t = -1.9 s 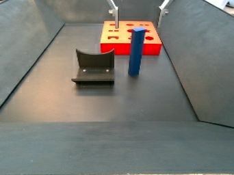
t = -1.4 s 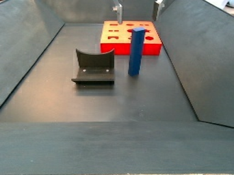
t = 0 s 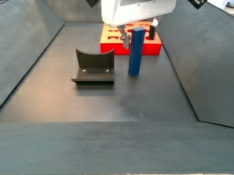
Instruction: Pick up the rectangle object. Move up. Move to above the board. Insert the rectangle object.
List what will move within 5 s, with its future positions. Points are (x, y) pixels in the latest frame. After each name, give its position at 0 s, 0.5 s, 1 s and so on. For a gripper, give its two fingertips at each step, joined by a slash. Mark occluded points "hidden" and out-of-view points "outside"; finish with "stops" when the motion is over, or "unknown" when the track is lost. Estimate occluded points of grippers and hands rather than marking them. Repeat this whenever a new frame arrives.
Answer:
blue rectangular block: (136, 52) (136, 51) (137, 50) (137, 49) (136, 50) (137, 36) (132, 18) (128, 3) hidden hidden hidden
gripper: (128, 47)/(150, 39) (127, 47)/(150, 40) (133, 46)/(144, 43) (131, 44)/(142, 41) (130, 45)/(141, 42) (131, 31)/(142, 29) (126, 3)/(138, 3) outside outside outside outside

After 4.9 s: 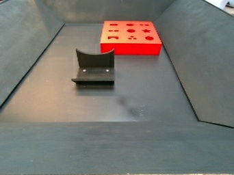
blue rectangular block: hidden hidden hidden (113, 0) (111, 2) (111, 5) (112, 6) (112, 6) (112, 6) (113, 7) (113, 8)

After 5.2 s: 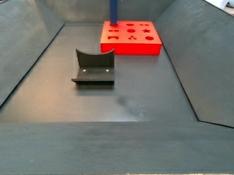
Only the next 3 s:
blue rectangular block: (114, 8) (114, 9) (115, 10) (114, 10) (113, 12) (112, 14) (110, 17)
gripper: outside outside (110, 1)/(119, 1) (110, 1)/(119, 1) (107, 4)/(115, 3) (107, 7)/(116, 7) (106, 12)/(114, 12)

